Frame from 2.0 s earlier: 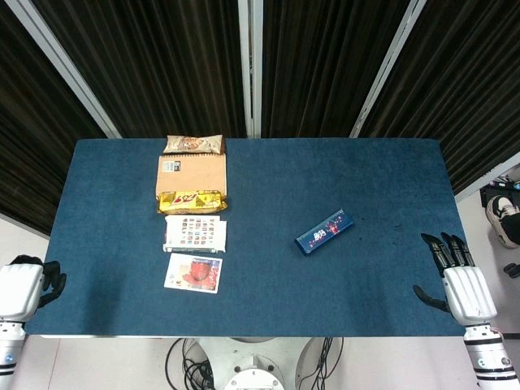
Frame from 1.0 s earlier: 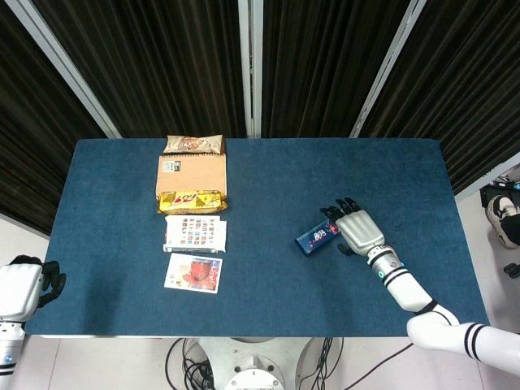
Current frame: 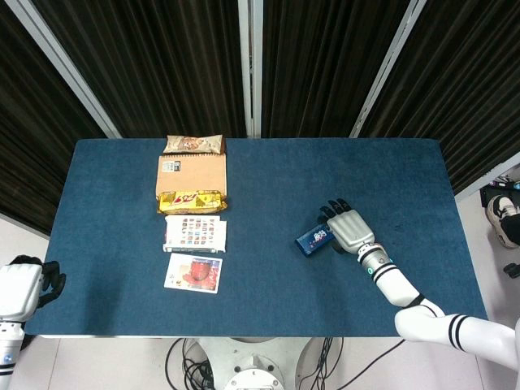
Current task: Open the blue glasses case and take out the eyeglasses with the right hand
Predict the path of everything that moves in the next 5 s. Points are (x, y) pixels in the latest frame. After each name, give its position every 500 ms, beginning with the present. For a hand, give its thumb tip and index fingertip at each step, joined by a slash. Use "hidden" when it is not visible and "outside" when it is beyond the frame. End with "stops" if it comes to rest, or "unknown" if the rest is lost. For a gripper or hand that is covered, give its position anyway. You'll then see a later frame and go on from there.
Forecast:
blue glasses case: (324, 232) (323, 232) (321, 232) (313, 227) (313, 227) (314, 240) (308, 251) (303, 254) (323, 247) (336, 251) (332, 251)
thin-framed eyeglasses: hidden hidden hidden (323, 234) (323, 234) (316, 250) hidden hidden hidden (323, 245) (320, 245)
right robot hand: (332, 242)/(318, 219) (331, 240)/(317, 219) (321, 234)/(305, 212) (322, 219)/(307, 188) (346, 236)/(329, 209) (328, 263)/(305, 238) (303, 274)/(277, 251) (289, 292)/(259, 273) (302, 261)/(275, 238) (326, 241)/(304, 214) (320, 251)/(296, 216)

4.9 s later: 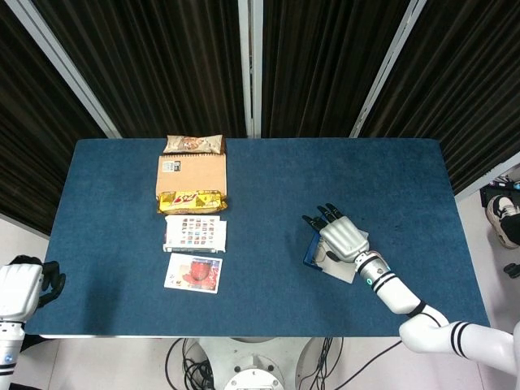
blue glasses case: (336, 251) (317, 252) (303, 249) (303, 249) (303, 249) (305, 251) (307, 240) (306, 232) (302, 228) stops
thin-framed eyeglasses: (323, 245) (309, 242) (297, 236) (297, 236) (297, 236) (297, 237) (301, 230) (305, 232) (307, 243) stops
right robot hand: (327, 253)/(303, 217) (295, 245)/(271, 211) (291, 235)/(273, 202) (302, 233)/(292, 214) (301, 232)/(294, 219) (301, 232)/(294, 221) (306, 223)/(299, 211) (304, 215)/(298, 203) (302, 220)/(293, 202) (307, 234)/(297, 213) (309, 239)/(304, 230)

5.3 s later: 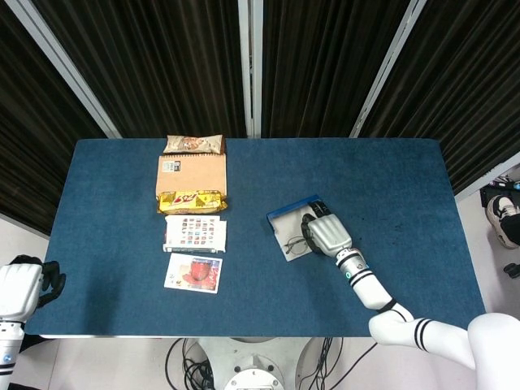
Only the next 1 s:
thin-framed eyeglasses: (307, 244) (288, 262) (266, 278)
right robot hand: (309, 240)/(305, 233) (292, 258)/(287, 252) (272, 272)/(255, 261)

